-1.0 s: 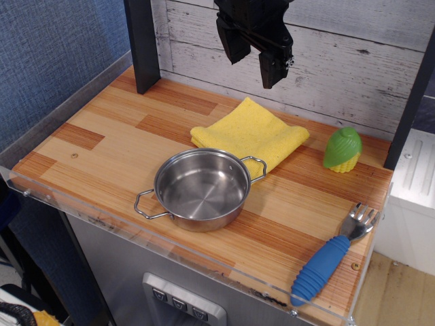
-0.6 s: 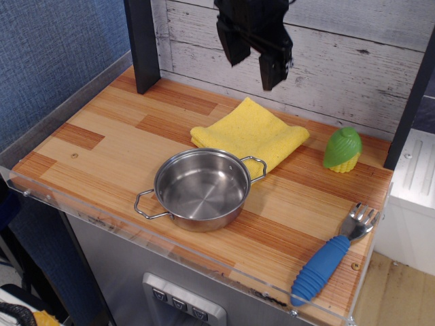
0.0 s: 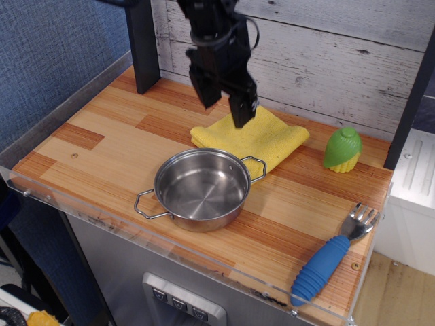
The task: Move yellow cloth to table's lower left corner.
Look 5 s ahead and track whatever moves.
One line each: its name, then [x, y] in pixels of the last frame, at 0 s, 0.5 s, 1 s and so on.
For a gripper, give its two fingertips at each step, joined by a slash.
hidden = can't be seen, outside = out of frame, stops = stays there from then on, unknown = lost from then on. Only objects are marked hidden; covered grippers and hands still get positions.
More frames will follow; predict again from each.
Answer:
yellow cloth: [249, 138] [251, 139] [259, 142] [243, 138] [196, 128] [157, 125] [127, 130] [113, 137] [99, 143] stops
steel pot: [202, 189] [202, 189] [202, 189] [200, 188] [182, 189] stops
black robot gripper: [208, 107]/[240, 127] [214, 131]/[244, 150] [224, 135]/[254, 156] [208, 134]/[238, 153] [162, 128]/[194, 143] [123, 127]/[156, 140] [94, 134]/[128, 147] [75, 130]/[111, 141] [56, 126]/[95, 134] [51, 92]/[95, 99] [50, 81]/[94, 88]

